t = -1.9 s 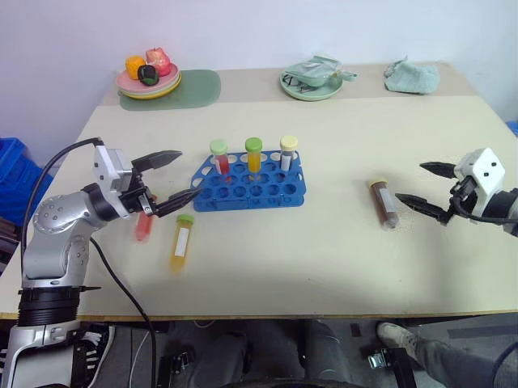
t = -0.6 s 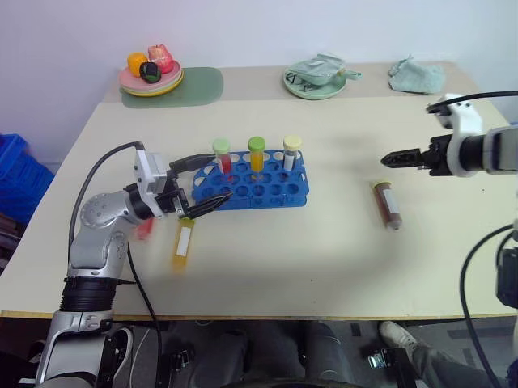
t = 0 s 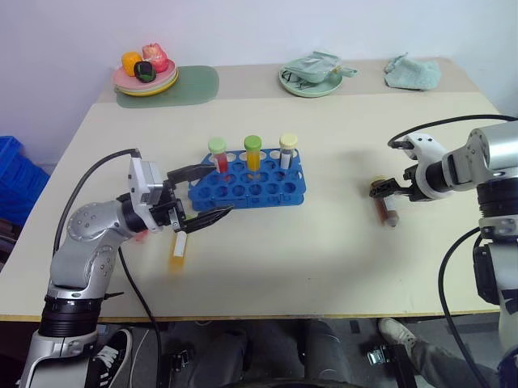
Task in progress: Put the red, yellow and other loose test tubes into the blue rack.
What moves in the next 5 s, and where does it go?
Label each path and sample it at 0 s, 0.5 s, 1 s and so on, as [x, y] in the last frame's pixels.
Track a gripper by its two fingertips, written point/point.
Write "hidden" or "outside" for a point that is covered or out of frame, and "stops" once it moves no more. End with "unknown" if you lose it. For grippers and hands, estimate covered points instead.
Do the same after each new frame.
brown test tube with cream cap: [384, 202] [384, 202] [385, 201] [351, 167] [301, 150] [270, 158] [277, 164] [278, 168] [278, 167] [287, 175] [293, 185]
yellow test tube with green cap: [180, 242] [180, 243] [179, 243] [181, 243] [175, 246] [170, 250] stops
red test tube with light green cap: [143, 217] [144, 218] [142, 219] [143, 218] [137, 221] [132, 225] stops
blue test tube rack: [248, 179] [248, 180] [247, 180] [248, 180] [241, 181] [236, 183] stops
left gripper: [217, 167]/[234, 206] [218, 167]/[236, 206] [218, 165]/[236, 205] [208, 161]/[226, 200] [187, 154]/[205, 193] [172, 158]/[192, 198] [171, 156]/[189, 196] [172, 154]/[191, 195] stops
right gripper: [370, 194]/[388, 187] [367, 207]/[392, 198] [376, 205]/[392, 199] [341, 176]/[360, 166] [286, 159]/[306, 150] [257, 163]/[277, 154] [265, 170]/[285, 160] [267, 172]/[286, 162] [264, 171]/[286, 162] [258, 180]/[293, 162] [263, 175]/[280, 164]

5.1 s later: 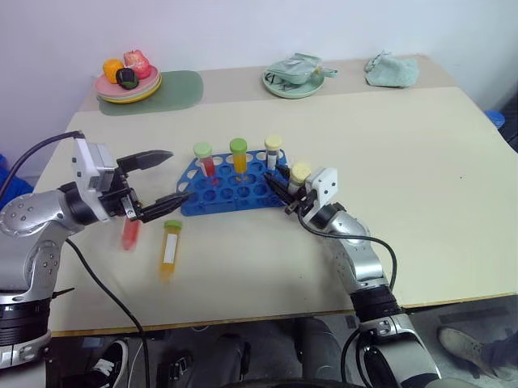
brown test tube with cream cap: [294, 187] [292, 185] [283, 177] [277, 174] [282, 170] [351, 179] [382, 198] [380, 205] [378, 213] [370, 206] [312, 126]
left gripper: [174, 154]/[194, 192] [175, 156]/[196, 195] [178, 157]/[199, 195] [179, 159]/[200, 196] [179, 159]/[201, 196] [180, 158]/[202, 196] [186, 161]/[207, 198] [188, 163]/[210, 200] [191, 164]/[211, 201] [191, 165]/[211, 201] [189, 160]/[210, 197]
right gripper: [264, 174]/[277, 165] [262, 173]/[273, 164] [253, 166]/[262, 155] [247, 168]/[254, 157] [250, 165]/[258, 154] [317, 183]/[325, 174] [354, 208]/[364, 194] [357, 219]/[372, 196] [366, 216]/[378, 203] [359, 210]/[372, 199] [299, 128]/[316, 119]

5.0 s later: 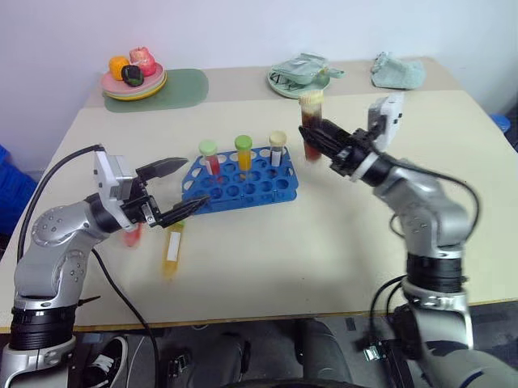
brown test tube with cream cap: [312, 126] [304, 140] [303, 160] [364, 220] [363, 228] [364, 223] [367, 221] [366, 217] [332, 166] [302, 140] [284, 152]
left gripper: [189, 160]/[210, 197] [187, 157]/[208, 193] [186, 157]/[207, 192] [194, 160]/[217, 196] [193, 182]/[210, 218] [207, 184]/[224, 221] [211, 183]/[231, 219] [209, 186]/[231, 220] [206, 178]/[228, 213] [201, 168]/[221, 205] [195, 164]/[215, 199]
right gripper: [299, 128]/[316, 119] [292, 141]/[311, 134] [293, 162]/[309, 154] [355, 222]/[367, 210] [349, 234]/[365, 213] [364, 242]/[377, 220] [370, 234]/[386, 214] [369, 230]/[380, 214] [328, 183]/[343, 169] [292, 157]/[309, 146] [274, 165]/[291, 156]

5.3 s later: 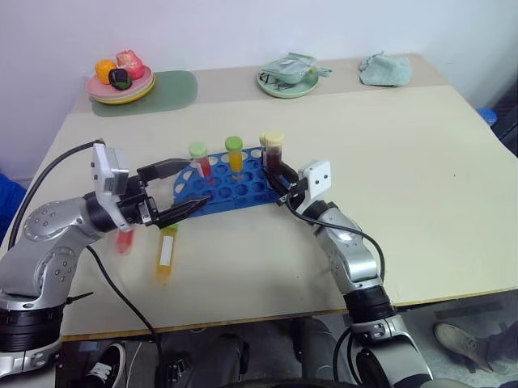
brown test tube with cream cap: [274, 159] [274, 165] [275, 172] [276, 174] [279, 174] [281, 175] stops
yellow test tube with green cap: [166, 253] [166, 253] [166, 253] [166, 253] [169, 251] [170, 250] [171, 249] [173, 248] [174, 249] [174, 253] [153, 247]
red test tube with light green cap: [126, 229] [126, 229] [126, 229] [127, 228] [130, 226] [132, 225] hidden hidden [134, 223] hidden [138, 223]
left gripper: [192, 162]/[211, 196] [194, 160]/[214, 196] [196, 164]/[216, 199] [173, 181]/[194, 213] [147, 199]/[177, 221] [130, 220]/[166, 235] [139, 227]/[174, 238] [155, 232]/[187, 238] [164, 227]/[194, 232] [166, 234]/[186, 236] [147, 235]/[165, 235]
right gripper: [263, 169]/[280, 162] [260, 173]/[282, 161] [256, 178]/[285, 161] [294, 204]/[313, 173] [331, 241]/[326, 189] [327, 245]/[316, 190] [322, 243]/[312, 190] [319, 242]/[310, 190] [321, 246]/[312, 194] [321, 247]/[313, 195] [322, 249]/[315, 199]

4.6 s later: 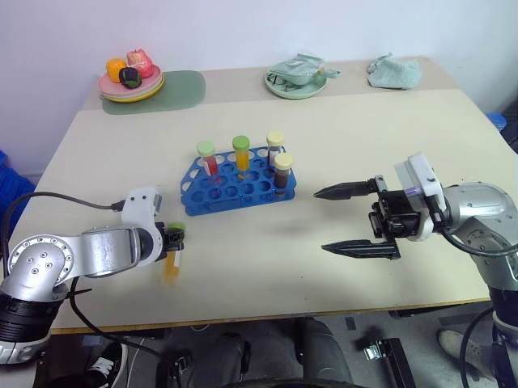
yellow test tube with green cap: [173, 254] [158, 232] [186, 173] [229, 160] [246, 157] [255, 161] [263, 166] [259, 167] [259, 168] [256, 169] [251, 175]
left gripper: [167, 236]/[184, 237] [152, 220]/[170, 221] [180, 154]/[200, 160] [224, 141]/[243, 150] [239, 138]/[257, 147] [249, 145]/[267, 152] [258, 150]/[277, 155] [254, 152]/[272, 159] [253, 154]/[271, 161] [248, 154]/[272, 165] [232, 146]/[265, 168]
right gripper: [321, 247]/[313, 195] [323, 246]/[316, 197] [325, 235]/[323, 187] [328, 227]/[330, 183] [333, 220]/[338, 179] [334, 220]/[340, 179] [336, 221]/[342, 180] [339, 222]/[344, 182] [339, 222]/[345, 181] [339, 222]/[346, 180] [336, 217]/[342, 176]

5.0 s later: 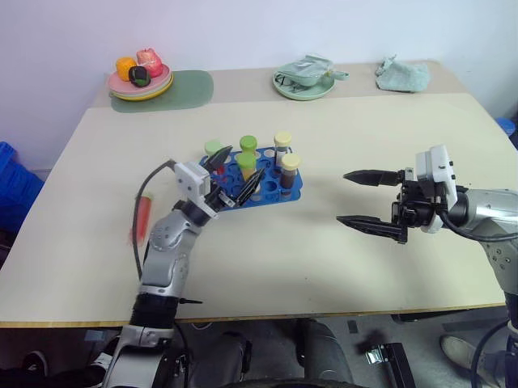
red test tube with light green cap: [141, 218] [141, 218] [141, 218] [138, 221] [133, 224] [131, 225] [130, 212] [146, 158] [175, 149] [193, 157] [208, 170]
left gripper: [232, 146]/[265, 168] [216, 148]/[248, 172] [155, 168]/[189, 185] [102, 184]/[138, 198] [110, 208]/[145, 213] [116, 212]/[146, 217] [122, 203]/[139, 204] [137, 151]/[158, 155] [165, 140]/[188, 146] [182, 148]/[206, 154] [197, 159]/[220, 167]
right gripper: [336, 217]/[342, 176] [331, 213]/[338, 172] [332, 215]/[337, 174] [333, 217]/[337, 175] [337, 221]/[339, 179] [337, 220]/[340, 179] [336, 216]/[341, 176] [333, 210]/[341, 170] [336, 209]/[344, 169] [339, 208]/[348, 168] [343, 207]/[351, 167]

